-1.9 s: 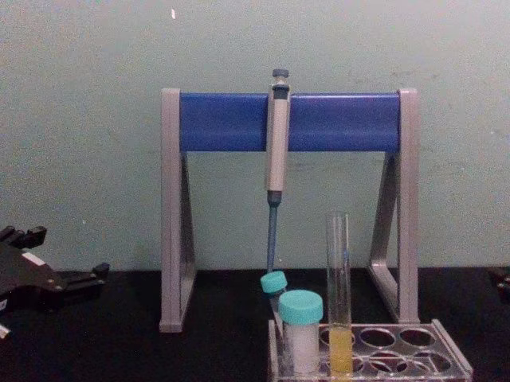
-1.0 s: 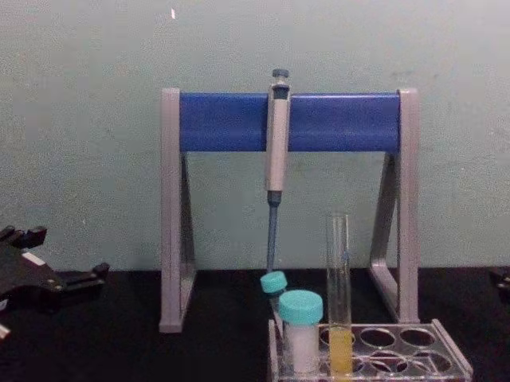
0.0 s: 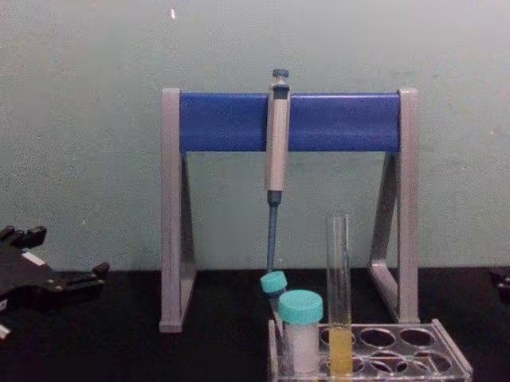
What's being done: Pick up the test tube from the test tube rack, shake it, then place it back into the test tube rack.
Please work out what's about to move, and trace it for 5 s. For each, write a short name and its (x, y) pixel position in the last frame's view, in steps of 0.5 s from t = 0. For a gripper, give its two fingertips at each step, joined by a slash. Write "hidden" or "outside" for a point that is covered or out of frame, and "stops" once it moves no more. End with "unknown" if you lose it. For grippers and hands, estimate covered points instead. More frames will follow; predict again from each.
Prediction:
glass test tube with yellow liquid: (339, 306) (339, 306) (339, 306) (339, 306) (339, 306) (339, 306) (339, 306) (339, 306) (340, 306) (338, 304) (342, 294)
robot's right gripper: (494, 273)/outside (491, 280)/outside (442, 291)/(500, 259) (375, 297)/(430, 270) (326, 291)/(379, 264) (305, 286)/(358, 260) (304, 287)/(356, 260) (313, 280)/(346, 264) (327, 275)/(339, 269) (326, 275)/(338, 269) (324, 265)/(337, 258)

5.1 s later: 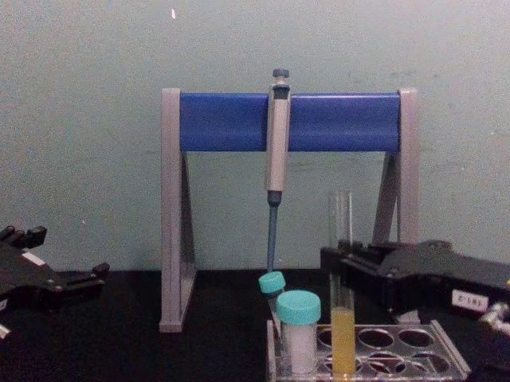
glass test tube with yellow liquid: (343, 291) (357, 219) (371, 164) (377, 173) (414, 193) (366, 211) (358, 196) (357, 210) (356, 224) (355, 239) (356, 205)
robot's right gripper: (328, 256)/(340, 249) (343, 181)/(356, 176) (360, 124)/(373, 120) (361, 133)/(374, 130) (403, 152)/(416, 148) (355, 165)/(368, 162) (349, 155)/(363, 152) (372, 157)/(386, 155) (393, 175)/(406, 171) (344, 193)/(356, 189) (345, 163)/(357, 159)

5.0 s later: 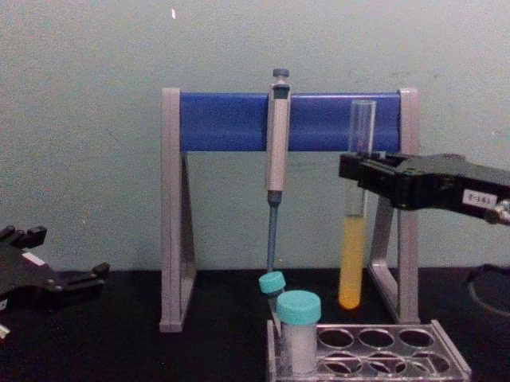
glass test tube with yellow liquid: (356, 205) (379, 199) (390, 201) (409, 211) (415, 218) (404, 204) (392, 191) (390, 187) (381, 186) (371, 206) (361, 233)
robot's right gripper: (345, 163)/(357, 159) (371, 158)/(383, 154) (376, 158)/(388, 154) (409, 167)/(421, 163) (377, 178)/(389, 173) (344, 157)/(356, 153) (378, 148)/(390, 144) (380, 147)/(392, 144) (373, 143)/(385, 140) (352, 160)/(363, 156) (340, 197)/(351, 192)

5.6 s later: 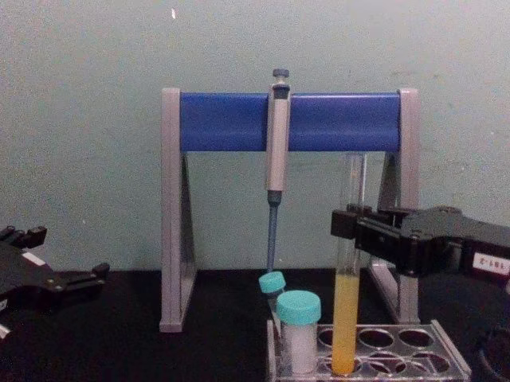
glass test tube with yellow liquid: (349, 264) (348, 283) (343, 299) (344, 303) stops
robot's right gripper: (338, 220)/(348, 214) (337, 245)/(347, 239) (330, 267)/(341, 261) (327, 277)/(337, 270) (325, 278)/(339, 270) (312, 285)/(346, 264) (307, 289)/(353, 261) (313, 257)/(360, 231) (397, 138)/(454, 120) (457, 226)/outside (467, 311)/outside

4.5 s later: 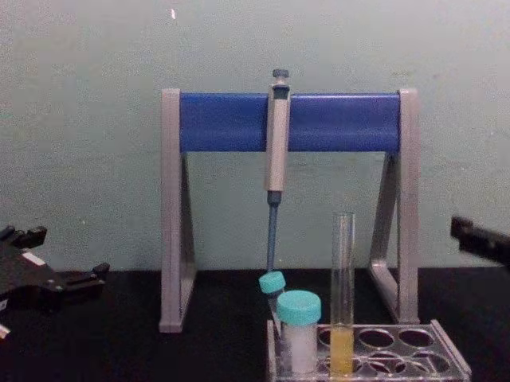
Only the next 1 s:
robot's right gripper: (457, 226)/outside (467, 311)/outside (467, 344)/outside

